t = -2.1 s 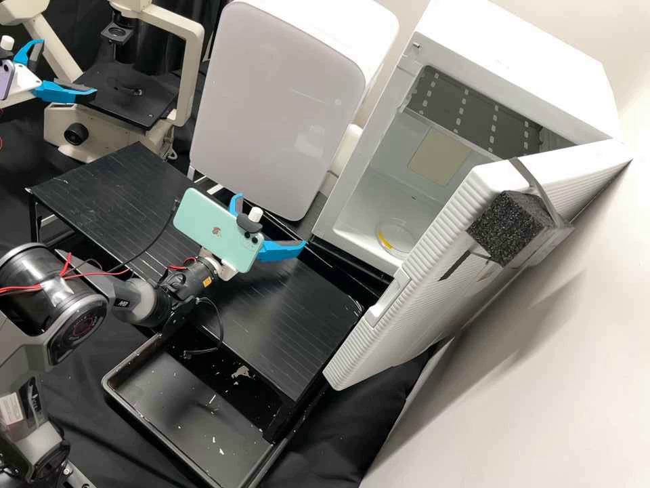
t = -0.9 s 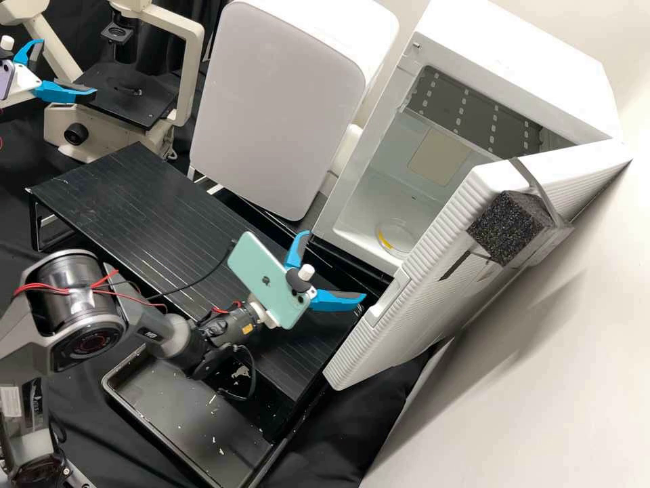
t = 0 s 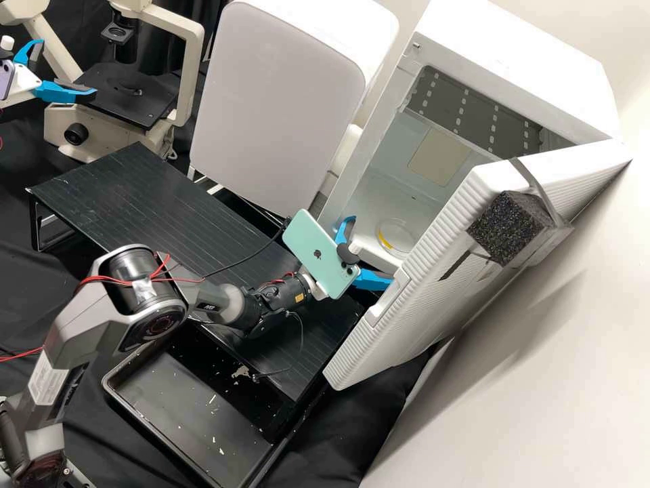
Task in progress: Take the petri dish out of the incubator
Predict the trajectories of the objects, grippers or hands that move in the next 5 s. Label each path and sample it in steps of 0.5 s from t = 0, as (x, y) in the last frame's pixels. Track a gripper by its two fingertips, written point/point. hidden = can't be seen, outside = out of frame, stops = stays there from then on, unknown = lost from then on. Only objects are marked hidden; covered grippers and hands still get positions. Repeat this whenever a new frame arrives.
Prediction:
right gripper: (355, 217)/(408, 279) (369, 216)/(416, 279) (377, 213)/(424, 274) (379, 211)/(426, 271) (369, 203)/(420, 261) (368, 202)/(420, 259) (368, 200)/(420, 256) (368, 198)/(421, 254) (369, 199)/(421, 254) (372, 201)/(420, 252) (378, 204)/(416, 246)

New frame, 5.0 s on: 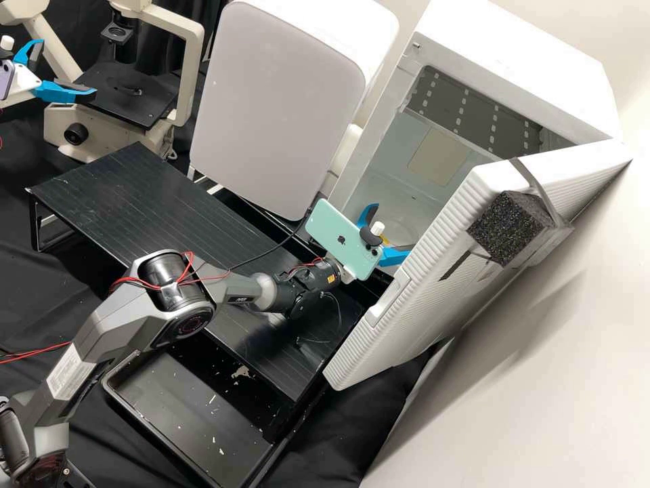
right gripper: (378, 204)/(416, 246) (377, 205)/(415, 244) (376, 206)/(413, 242) (376, 209)/(413, 244) (377, 212)/(413, 248) (378, 212)/(414, 247) (381, 209)/(417, 244) (380, 209)/(418, 246) (375, 208)/(419, 255) (369, 205)/(420, 259) (373, 206)/(420, 253)

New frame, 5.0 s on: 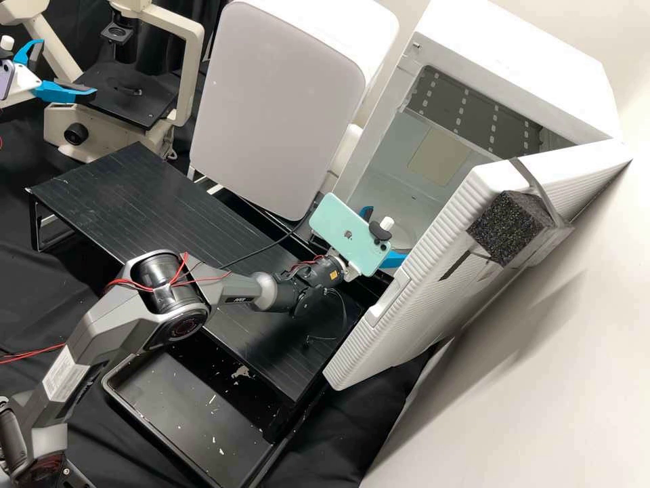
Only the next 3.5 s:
clear petri dish with yellow tape: (391, 237) (392, 237) (391, 238) (390, 239) (379, 239) (318, 234) (265, 238) (211, 242)
right gripper: (373, 206)/(420, 253) (379, 209)/(416, 246) (378, 212)/(415, 249) (379, 215)/(415, 252) (369, 216)/(404, 254) (301, 209)/(345, 249) (244, 217)/(294, 247) (186, 224)/(242, 244)

